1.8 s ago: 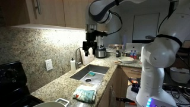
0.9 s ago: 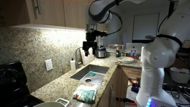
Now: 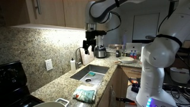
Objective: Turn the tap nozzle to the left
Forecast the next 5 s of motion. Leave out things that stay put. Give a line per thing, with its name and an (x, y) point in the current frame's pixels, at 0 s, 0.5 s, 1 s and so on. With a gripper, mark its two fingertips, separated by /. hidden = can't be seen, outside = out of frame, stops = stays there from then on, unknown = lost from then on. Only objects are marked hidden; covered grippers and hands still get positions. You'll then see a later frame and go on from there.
gripper: (93, 52)/(87, 54) (91, 47)/(85, 49) (91, 47)/(85, 50) (91, 52)/(86, 54) (93, 55)/(88, 57) (94, 52)/(91, 56) (94, 52)/(90, 55) (97, 47)/(93, 50) (99, 45)/(95, 48) (94, 46)/(90, 49) (94, 46)/(90, 49)

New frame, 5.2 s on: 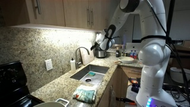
gripper: (95, 47)/(91, 50) (102, 47)/(98, 50) (107, 51)/(105, 54) (110, 54)/(109, 57) (108, 57)/(107, 61) (109, 57)/(108, 61) (106, 56)/(105, 60) (96, 54)/(95, 58) (88, 51)/(87, 55) (87, 50)/(86, 54) (89, 51)/(87, 54)

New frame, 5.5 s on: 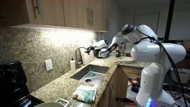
gripper: (87, 49)/(85, 52) (86, 50)/(84, 53) (82, 57)/(81, 60) (85, 53)/(84, 57) (91, 48)/(89, 52) (93, 47)/(91, 50) (89, 51)/(87, 54) (86, 52)/(84, 55) (82, 57)/(80, 59) (81, 57)/(79, 59) (88, 52)/(86, 55)

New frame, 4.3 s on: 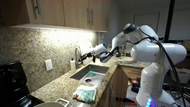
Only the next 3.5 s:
gripper: (81, 58)/(79, 60) (85, 54)/(83, 56) (91, 51)/(89, 54) (94, 49)/(92, 51) (93, 49)/(91, 51) (93, 49)/(91, 51) (91, 51)/(89, 53) unknown

